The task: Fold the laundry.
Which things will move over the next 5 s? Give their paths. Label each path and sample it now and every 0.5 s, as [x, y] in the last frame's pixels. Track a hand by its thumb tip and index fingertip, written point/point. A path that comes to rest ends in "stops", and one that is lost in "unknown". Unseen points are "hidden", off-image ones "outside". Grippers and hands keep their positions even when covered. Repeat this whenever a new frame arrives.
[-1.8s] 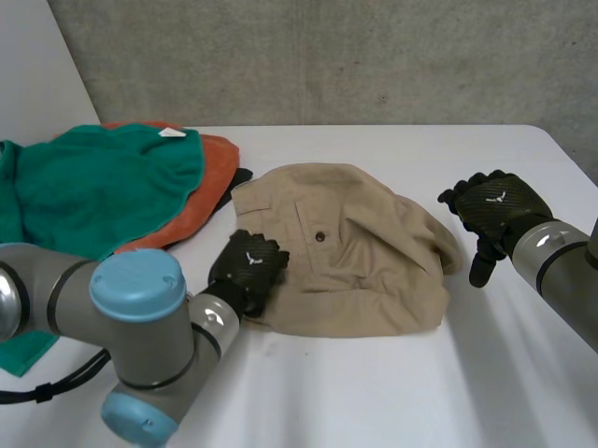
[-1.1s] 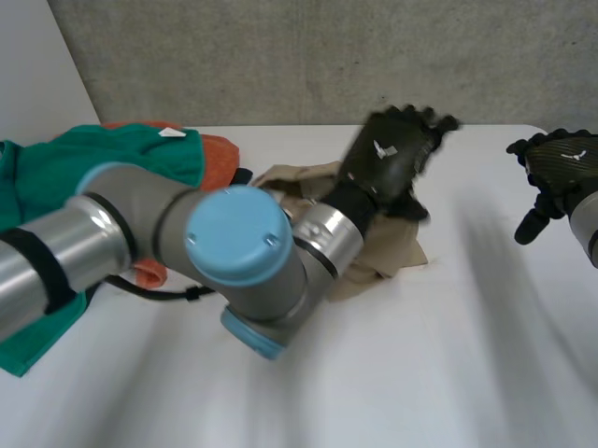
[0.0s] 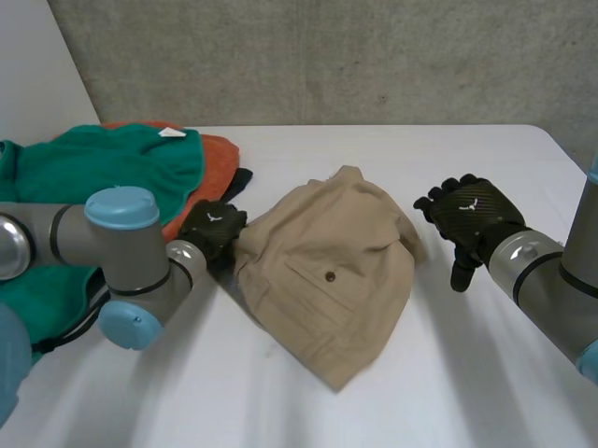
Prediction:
khaki shorts: [326, 271] [257, 159] [291, 215] [318, 259] [321, 259] [334, 202] [355, 161] [340, 96] [324, 224] [322, 299] [308, 308]
left robot hand: [234, 257]/[245, 233] [257, 9]/[263, 0] [241, 90]/[254, 33] [224, 165]/[242, 79] [202, 215]/[216, 175] [177, 143]/[187, 116] [194, 58]/[203, 33] [190, 35]/[199, 9] [195, 281]/[216, 251] [218, 329]/[274, 240] [254, 247]/[283, 217]
right robot hand: [459, 288]/[416, 204] [477, 253]/[442, 166] [461, 232]/[427, 144] [436, 215]/[406, 135] [378, 217]/[362, 178] [421, 130]/[409, 104] [481, 66]/[470, 36] [469, 51]/[458, 19] [447, 268]/[426, 243] [469, 360]/[445, 338] [467, 355]/[439, 325]

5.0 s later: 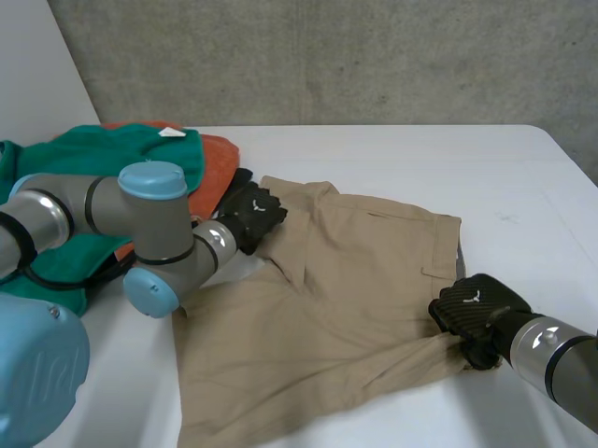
khaki shorts: [308, 308] [308, 308] [302, 302] [298, 299] [297, 299] [297, 299] [298, 298] [303, 293] [329, 317] [345, 295] [355, 261]
left robot hand: [254, 247]/[283, 217] [227, 239]/[258, 191] [225, 247]/[249, 212] [229, 252]/[251, 218] [240, 252]/[272, 203] [210, 264]/[241, 216] [189, 277]/[216, 226] [223, 373]/[242, 328] [231, 442]/[250, 419] [231, 321]/[249, 301] [237, 200]/[253, 163]
right robot hand: [467, 355]/[439, 325] [463, 348]/[435, 317] [463, 345]/[430, 304] [464, 343]/[427, 296] [465, 343]/[428, 295] [465, 339]/[426, 293] [462, 319]/[429, 283] [453, 273]/[438, 253] [498, 335]/[467, 308] [496, 305]/[466, 277] [480, 235]/[463, 209]

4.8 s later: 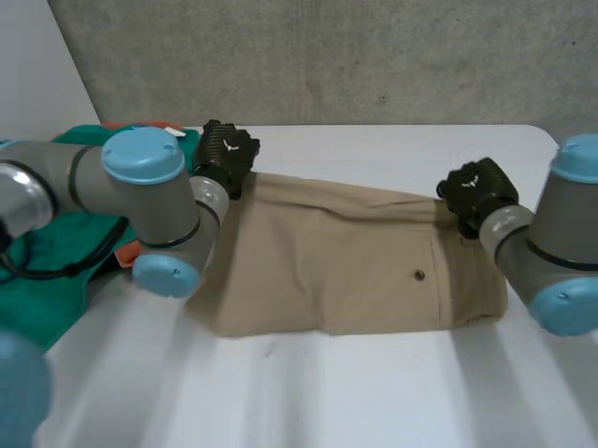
khaki shorts: [346, 257] [369, 266] [392, 276] [374, 287] [357, 290] [345, 298] [345, 294] [379, 262] [504, 192] [554, 191] [556, 194]
left robot hand: [238, 193]/[252, 168] [234, 210]/[255, 156] [231, 227]/[257, 144] [257, 248]/[285, 158] [310, 273]/[339, 189] [301, 305]/[323, 227] [316, 240]/[371, 147] [345, 253]/[417, 155] [356, 228]/[434, 116] [320, 194]/[377, 78] [227, 135]/[249, 41]
right robot hand: [463, 230]/[447, 203] [506, 244]/[488, 217] [548, 258]/[530, 231] [483, 255]/[458, 205] [429, 267]/[400, 191] [408, 312]/[378, 239] [422, 311]/[401, 235] [427, 272]/[417, 241] [552, 193]/[548, 164] [586, 196]/[580, 145] [548, 206]/[526, 126]

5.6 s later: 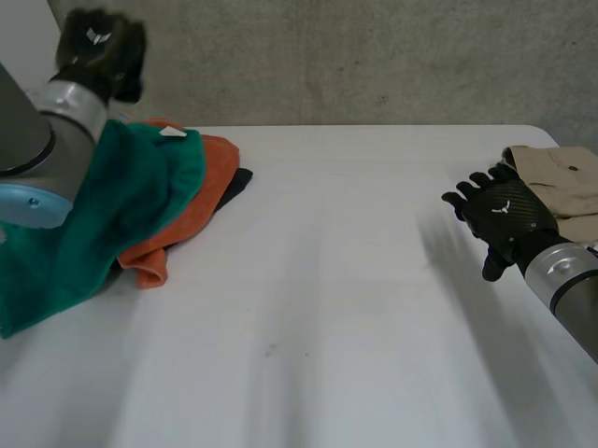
green towel: [90, 215] [90, 222] [180, 156] [298, 182] [393, 281] [392, 263] [397, 215] [337, 261] [322, 278] [321, 276] [320, 273]
left robot hand: [131, 97]/[140, 70] [179, 127]/[195, 32] [222, 81]/[239, 26] [283, 135]/[307, 87] [339, 283]/[373, 214] [339, 283]/[367, 224] [327, 185]/[348, 135] [247, 219]/[266, 160] [227, 305]/[240, 225] [215, 307]/[226, 246] [202, 287]/[211, 257]
right robot hand: [489, 277]/[443, 197] [486, 283]/[439, 202] [491, 284]/[446, 203] [501, 278]/[461, 195] [494, 281]/[455, 204] [477, 261]/[437, 209] [505, 159]/[481, 140] [408, 224]/[379, 171] [427, 254]/[394, 180] [432, 260]/[397, 187] [424, 267]/[388, 198]

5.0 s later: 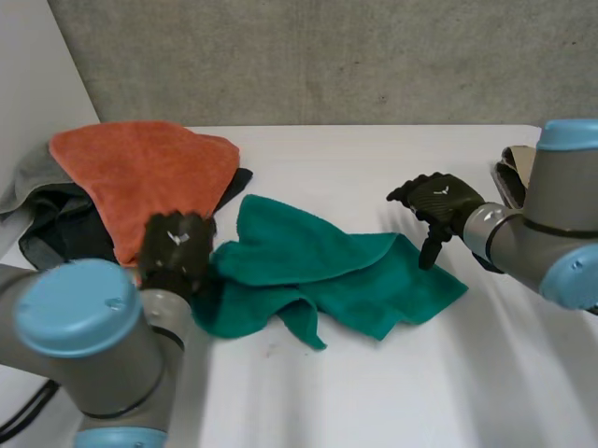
green towel: [320, 273] [271, 255] [255, 249] [290, 227] [333, 199] [371, 191] [401, 182] [386, 159] [348, 181] [331, 181] [301, 113]
left robot hand: [202, 287]/[211, 257] [161, 169]/[170, 132] [143, 144]/[152, 106] [132, 150]/[142, 121] [136, 124]/[154, 85] [170, 126]/[189, 56] [198, 162]/[213, 89] [212, 167]/[223, 135] [169, 152]/[181, 117] [166, 139]/[176, 115] [160, 133]/[169, 105]
right robot hand: [424, 267]/[388, 198] [413, 264]/[378, 201] [441, 259]/[413, 207] [512, 204]/[495, 182] [561, 96]/[545, 69] [514, 67]/[498, 39] [502, 50]/[483, 29] [543, 8]/[516, 5] [580, 71]/[559, 52] [523, 137]/[509, 116] [495, 124]/[483, 99]

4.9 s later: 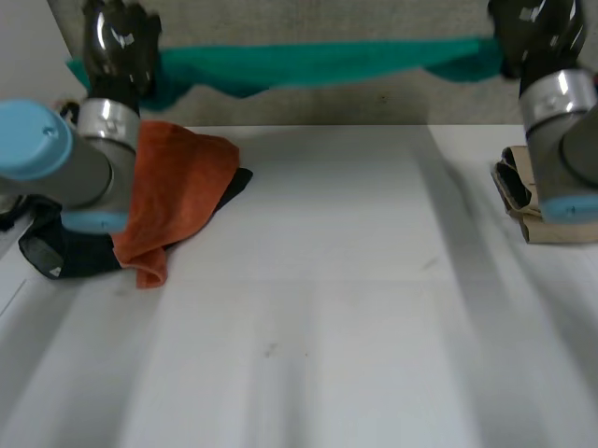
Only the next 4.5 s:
green towel: [299, 67] [304, 186] [320, 239] [340, 265] [335, 246] [336, 250] [357, 256] [381, 270] [333, 271] [344, 273]
left robot hand: [147, 90]/[155, 61] [161, 216]/[173, 191] [151, 275]/[166, 249] [168, 265]/[182, 239] [190, 216]/[202, 184] [189, 239]/[208, 178] [186, 248]/[209, 167] [179, 247]/[204, 163] [184, 255]/[209, 169] [194, 257]/[221, 171]
right robot hand: [508, 71]/[497, 42] [482, 219]/[466, 198] [503, 276]/[481, 252] [508, 262]/[487, 240] [478, 223]/[466, 204] [502, 259]/[486, 236] [538, 271]/[525, 244] [462, 269]/[451, 241] [313, 306]/[289, 282] [452, 284]/[429, 252]

